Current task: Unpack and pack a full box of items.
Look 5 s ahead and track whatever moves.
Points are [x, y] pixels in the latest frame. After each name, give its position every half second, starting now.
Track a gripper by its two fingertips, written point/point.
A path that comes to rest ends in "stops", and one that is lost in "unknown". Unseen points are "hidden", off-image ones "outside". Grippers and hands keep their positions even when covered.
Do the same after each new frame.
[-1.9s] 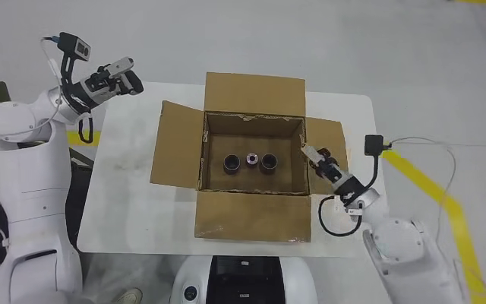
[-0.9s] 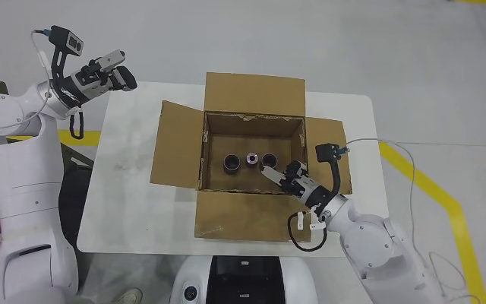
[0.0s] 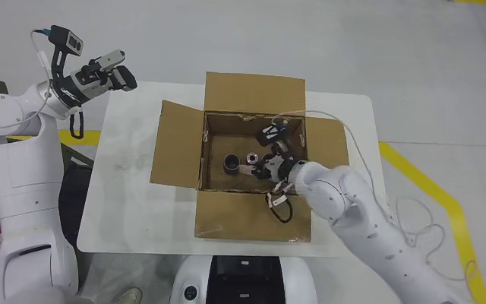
large metal cylinder: [269, 163] [269, 163] [269, 163] [269, 163] [266, 160] [264, 152] [276, 139] [313, 131] [334, 130] [341, 130] [365, 128]
robot's right gripper: [237, 169]/[274, 149] [247, 170]/[283, 148] [248, 171]/[283, 153] [252, 170]/[278, 156] [256, 167]/[271, 158] [253, 158]/[271, 147] [256, 146]/[276, 134] [300, 131]/[321, 125] [325, 127]/[346, 125] [325, 128]/[346, 126] [360, 121]/[380, 123]

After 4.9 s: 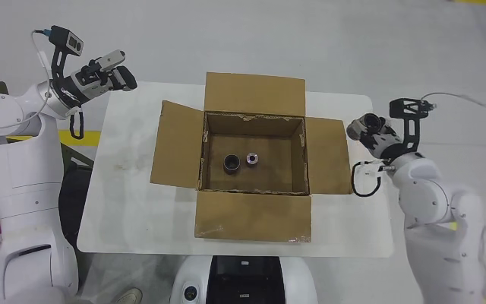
large metal cylinder: [364, 126] [371, 134] [370, 140] [363, 146] [360, 150] stops
robot's right gripper: [352, 122]/[373, 123] [364, 125]/[383, 130] [363, 133]/[380, 139] [356, 140]/[373, 146] [349, 143]/[372, 151] [364, 122]/[403, 136] [327, 126]/[375, 122] [277, 160]/[318, 138] [261, 166]/[299, 138] [260, 166]/[299, 138] [236, 170]/[266, 133]

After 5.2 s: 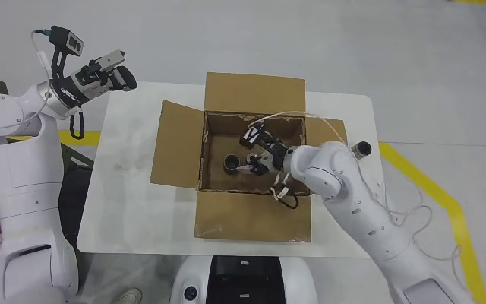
small silver cylinder: [252, 160] [252, 160] [252, 160] [252, 160] [254, 159] [257, 157] [285, 150] [308, 150] [312, 149] [337, 150] [367, 158]
robot's right gripper: [237, 172]/[263, 136] [237, 173]/[261, 139] [240, 171]/[262, 142] [243, 169]/[259, 150] [251, 161]/[256, 154] [252, 161]/[258, 151] [277, 152]/[285, 143] [299, 152]/[307, 144] [299, 153]/[307, 144] [340, 146]/[351, 139] [373, 155]/[384, 151]

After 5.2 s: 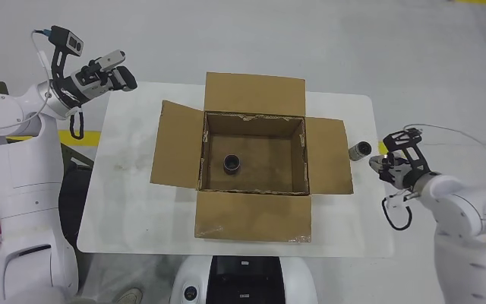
small silver cylinder: [380, 161] [372, 166] [366, 168] [363, 171] [361, 175] [361, 175] [361, 175] hidden hidden hidden [361, 175]
robot's right gripper: [372, 163]/[383, 160] [366, 167]/[376, 165] [360, 169]/[369, 168] [355, 173]/[364, 172] [351, 173]/[377, 170] [371, 155]/[408, 152] [350, 145]/[388, 133] [290, 157]/[322, 129] [257, 168]/[283, 138] [238, 174]/[261, 144] [229, 177]/[252, 148]

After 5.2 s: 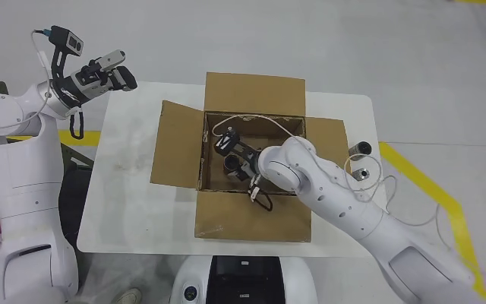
large metal cylinder: [232, 164] [232, 164] [232, 164] [232, 164] [236, 158] [258, 150] [291, 142] [325, 138] [360, 145] [383, 158] [385, 173]
robot's right gripper: [228, 179]/[250, 150] [223, 178]/[246, 151] [223, 176]/[244, 151] [226, 172]/[236, 158] [229, 164]/[241, 149] [242, 156]/[256, 140] [273, 146]/[289, 132] [314, 144]/[332, 134] [356, 147]/[376, 141] [375, 160]/[395, 158] [379, 175]/[398, 176]

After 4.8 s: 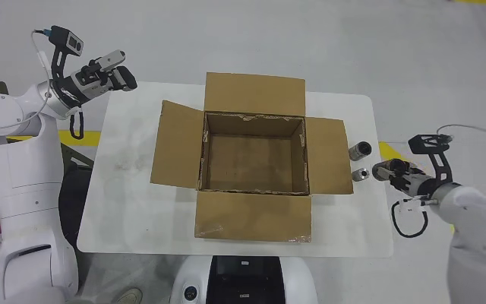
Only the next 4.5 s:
large metal cylinder: [388, 169] [382, 178] [375, 187] [370, 191] [366, 191] [366, 191] [367, 191] [367, 190] [377, 185] [389, 167]
robot's right gripper: [378, 169]/[398, 169] [379, 182]/[397, 184] [368, 187]/[384, 190] [362, 189]/[377, 192] [354, 190]/[375, 194] [353, 193]/[391, 198] [348, 189]/[386, 192] [355, 189]/[371, 190] [366, 184]/[382, 186] [387, 165]/[405, 166]

